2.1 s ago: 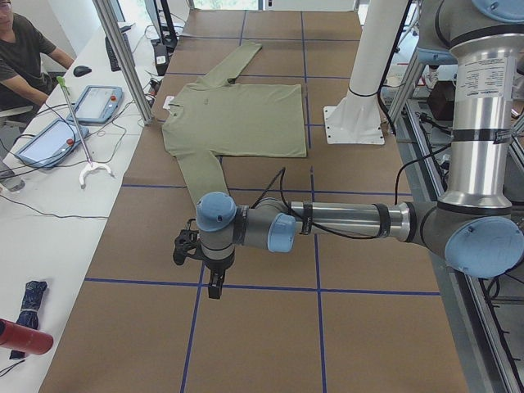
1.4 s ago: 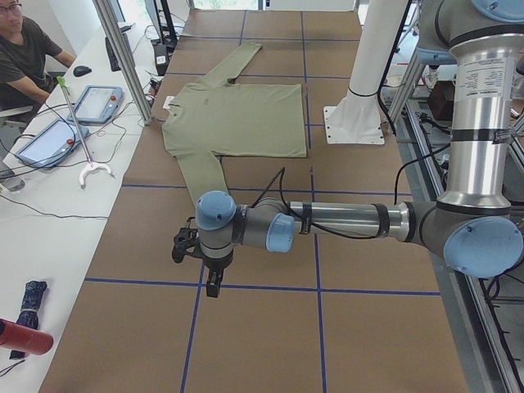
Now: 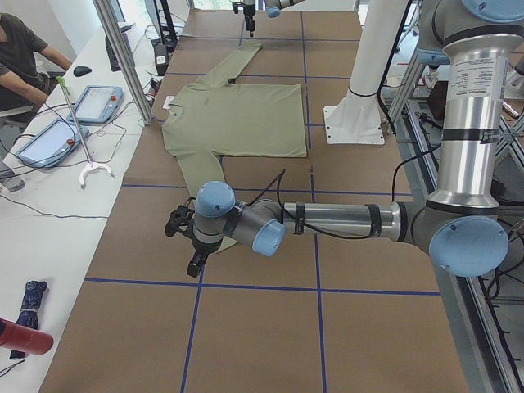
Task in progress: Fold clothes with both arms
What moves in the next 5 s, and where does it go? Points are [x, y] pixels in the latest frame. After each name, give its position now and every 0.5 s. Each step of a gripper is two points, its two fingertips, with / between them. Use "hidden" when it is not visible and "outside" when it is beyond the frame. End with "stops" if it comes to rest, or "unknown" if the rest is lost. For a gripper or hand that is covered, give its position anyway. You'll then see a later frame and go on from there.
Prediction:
robot's right gripper: [252, 38]/[249, 32] [255, 44]/[252, 38] [257, 45]/[253, 39] [257, 47]/[254, 41] [258, 48]/[255, 42] [257, 48]/[255, 44] [254, 46]/[254, 46] [243, 45]/[243, 45] [223, 50]/[223, 50] [207, 72]/[207, 72] [201, 99]/[201, 99]

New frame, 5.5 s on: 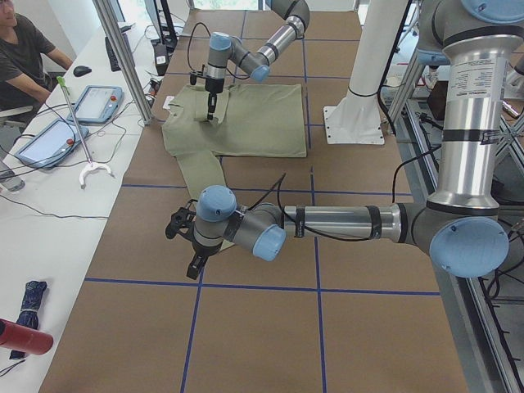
robot's left gripper: [195, 273]/[210, 248] [196, 273]/[210, 249] [196, 275]/[210, 250] [198, 270]/[210, 245] [218, 247]/[221, 224] [228, 245]/[226, 223] [228, 253]/[226, 231] [228, 253]/[226, 232] stops
robot's right gripper: [209, 119]/[209, 119] [213, 124]/[213, 124] [220, 133]/[219, 129] [221, 130]/[221, 122] [221, 102]/[222, 91] [226, 67]/[226, 57] [232, 54]/[231, 45] [233, 50]/[232, 42] stops

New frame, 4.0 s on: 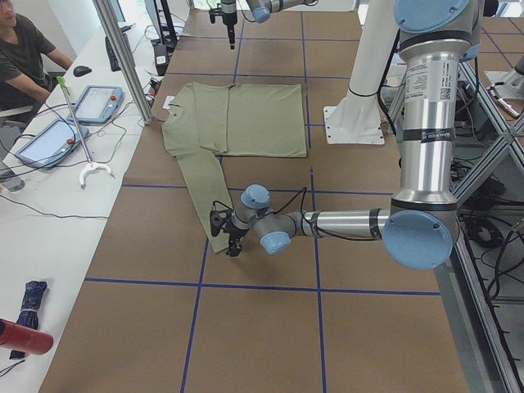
olive green long-sleeve shirt: [229, 135] [229, 135] [229, 135] [229, 134] [229, 133] [230, 130] [232, 126] [233, 122] stops
robot's left gripper: [228, 253]/[226, 233] [228, 251]/[226, 235] [228, 249]/[226, 236] [227, 242]/[227, 242] [227, 231]/[227, 230] [219, 185]/[219, 185] [204, 131]/[203, 131] [209, 79]/[209, 79] [226, 76]/[226, 76] [235, 78]/[235, 78] [242, 81]/[239, 73]
robot's right gripper: [233, 50]/[232, 41] [233, 49]/[232, 41] [233, 49]/[232, 40] [233, 49]/[232, 40] [233, 47]/[232, 39] [242, 41]/[240, 33] [250, 40]/[248, 32] stops

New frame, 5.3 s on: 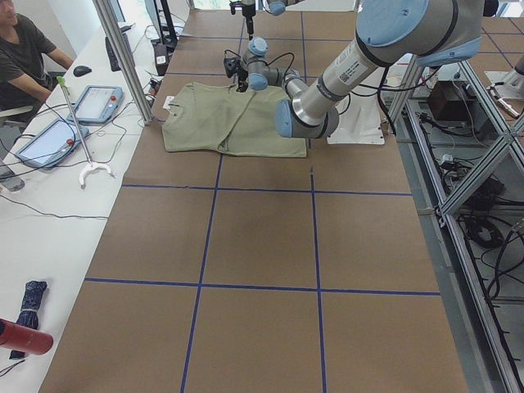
robot's left gripper: [238, 91]/[234, 76] [236, 103]/[233, 87] [244, 115]/[244, 99] [252, 120]/[253, 103] [253, 119]/[254, 102] [253, 119]/[254, 102] [253, 120]/[254, 102] [253, 121]/[254, 104] [274, 138]/[272, 122] [299, 153]/[295, 138] [305, 157]/[300, 143]
robot's right gripper: [252, 41]/[250, 34] [252, 47]/[252, 41] [266, 65]/[266, 58] [286, 84]/[286, 76] [295, 89]/[294, 81] [297, 90]/[295, 82] [297, 88]/[297, 87] [298, 87]/[298, 87] [298, 84]/[298, 84] stops

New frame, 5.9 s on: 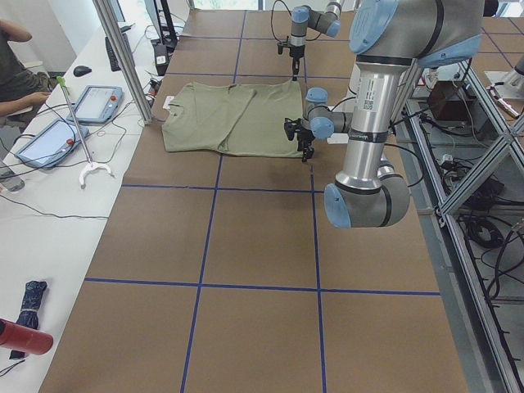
olive green long-sleeve shirt: [236, 120] [236, 119] [236, 119] [248, 117] [263, 115] [278, 113] [271, 114] [259, 117] [253, 117] stops
robot's left gripper: [304, 162]/[300, 151] [303, 159]/[300, 154] [302, 154]/[302, 153] [303, 149]/[303, 148] [312, 139]/[312, 138] [346, 125]/[346, 124] [335, 118]/[334, 118] [286, 121]/[286, 120] [254, 131]/[253, 131] [231, 143]/[231, 142] [224, 150]/[224, 149]
robot's right gripper: [295, 81]/[295, 81] [294, 80]/[294, 80] [293, 80]/[293, 80] [294, 79]/[294, 79] [304, 69]/[304, 69] [323, 54]/[323, 54] [315, 55]/[315, 55] [283, 58]/[283, 58] [243, 64]/[243, 64] [228, 71]/[228, 71] [226, 72]/[226, 71]

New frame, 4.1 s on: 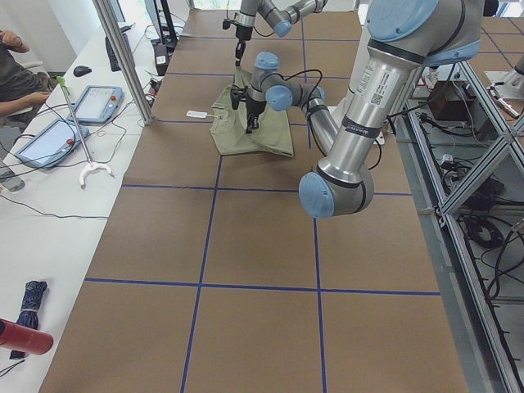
olive green long-sleeve shirt: [252, 117] [251, 117] [250, 118] [249, 118] [249, 121] [249, 122] [249, 122] [249, 122] [249, 122] [260, 117] [274, 110]
robot's left gripper: [248, 133]/[248, 133] [228, 146]/[228, 145] [224, 149]/[224, 149] [222, 145]/[222, 144] [222, 146]/[221, 139] [224, 140]/[222, 125] [226, 136]/[224, 120] stops
robot's right gripper: [237, 67]/[238, 67] [227, 71]/[227, 71] [226, 72]/[226, 72] [224, 73]/[224, 73] [225, 76]/[227, 73] [248, 73]/[250, 68] [267, 80]/[268, 74] [270, 86]/[271, 81] [272, 85]/[272, 85] [285, 80]/[285, 80] [316, 76]/[316, 75]

